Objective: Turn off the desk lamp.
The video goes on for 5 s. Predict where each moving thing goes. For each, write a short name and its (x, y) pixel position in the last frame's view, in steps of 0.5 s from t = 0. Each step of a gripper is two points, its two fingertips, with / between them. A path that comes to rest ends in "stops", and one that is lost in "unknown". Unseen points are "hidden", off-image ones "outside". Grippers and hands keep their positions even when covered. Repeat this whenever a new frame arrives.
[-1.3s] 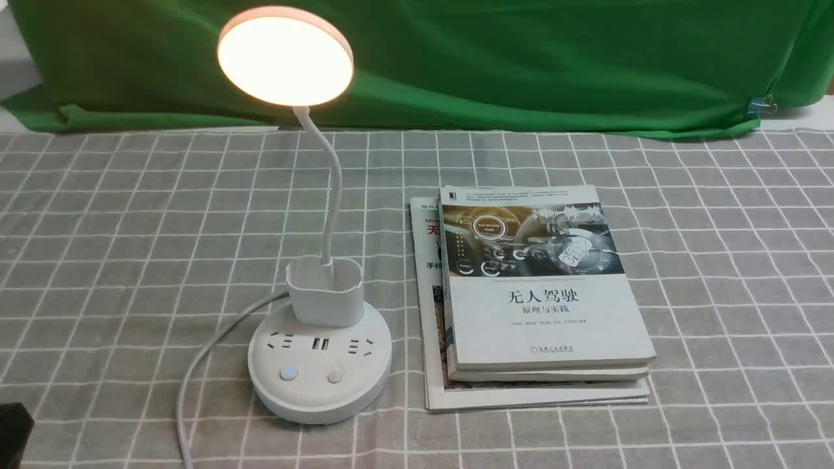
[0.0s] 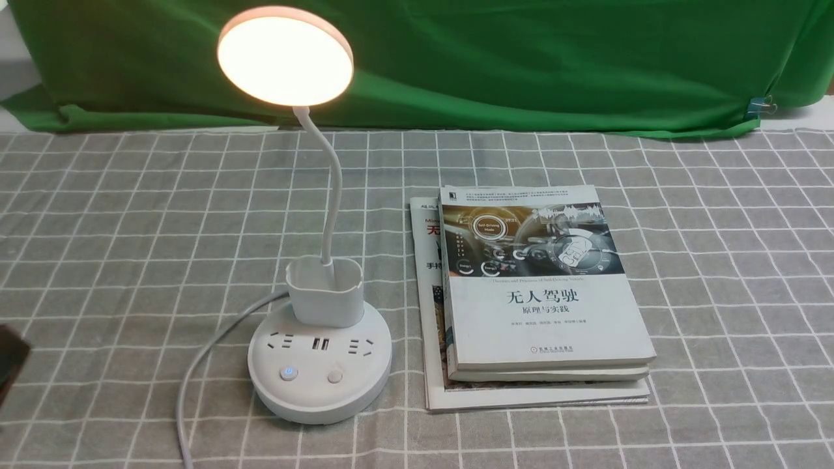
robot's left gripper: (11, 342)/(11, 342) (170, 356)/(170, 356) (325, 399)/(325, 400) (345, 373)/(345, 373) (339, 378)/(339, 378) (338, 358)/(338, 358) (338, 378)/(338, 378) (337, 358)/(337, 358) (341, 374)/(341, 374) (296, 374)/(297, 374) (202, 385)/(202, 385)

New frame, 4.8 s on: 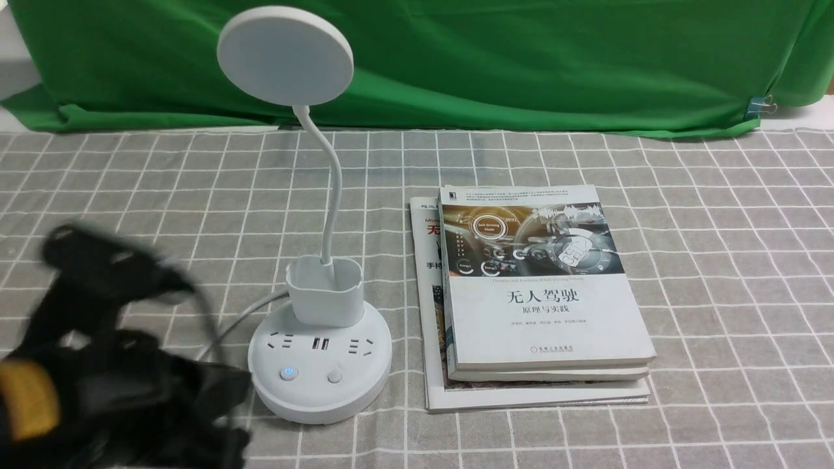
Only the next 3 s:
robot's left gripper: (237, 388)/(237, 388) (177, 372)/(177, 372) (66, 337)/(66, 337) (21, 409)/(21, 409) (31, 421)/(31, 421) (25, 421)/(25, 421) (13, 420)/(13, 420)

